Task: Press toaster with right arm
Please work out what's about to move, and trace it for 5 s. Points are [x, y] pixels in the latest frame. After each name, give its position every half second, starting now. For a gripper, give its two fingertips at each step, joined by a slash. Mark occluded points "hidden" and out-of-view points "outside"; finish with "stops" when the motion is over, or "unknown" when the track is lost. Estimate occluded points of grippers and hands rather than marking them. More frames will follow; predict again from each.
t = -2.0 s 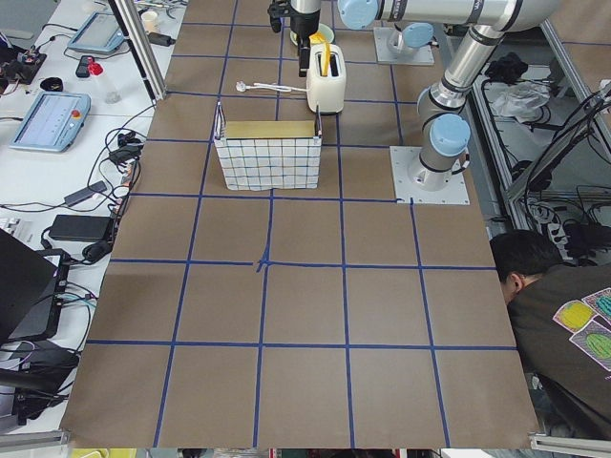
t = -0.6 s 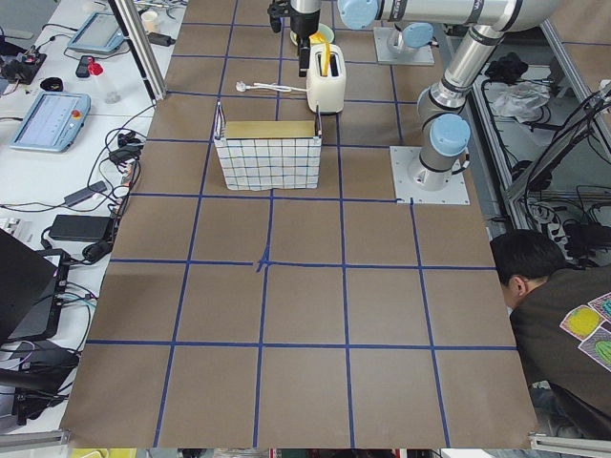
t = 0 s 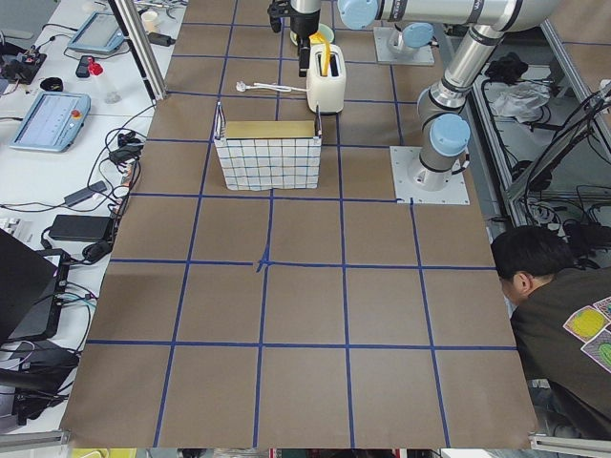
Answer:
robot's right gripper: outside outside [326, 10]/[326, 10] [326, 26]/[326, 26] [321, 34]/[321, 34] [323, 40]/[323, 40] [324, 44]/[324, 44] [324, 46]/[324, 46] [324, 51]/[324, 51] [323, 54]/[323, 54] [323, 57]/[323, 56]

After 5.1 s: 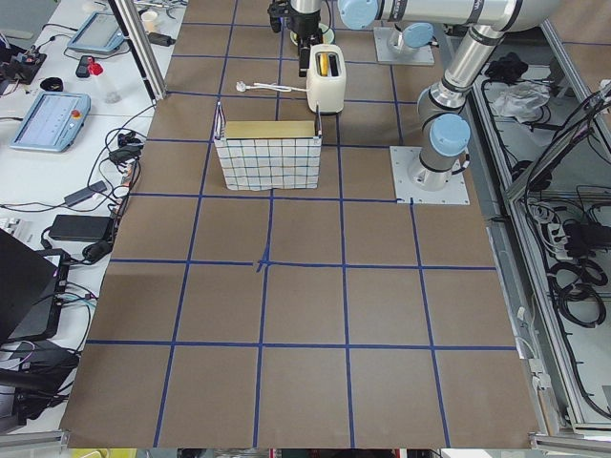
robot's right gripper: [323, 57]/[323, 57] [319, 52]/[319, 52] [313, 42]/[313, 42] [306, 20]/[306, 20] outside outside outside outside outside outside outside

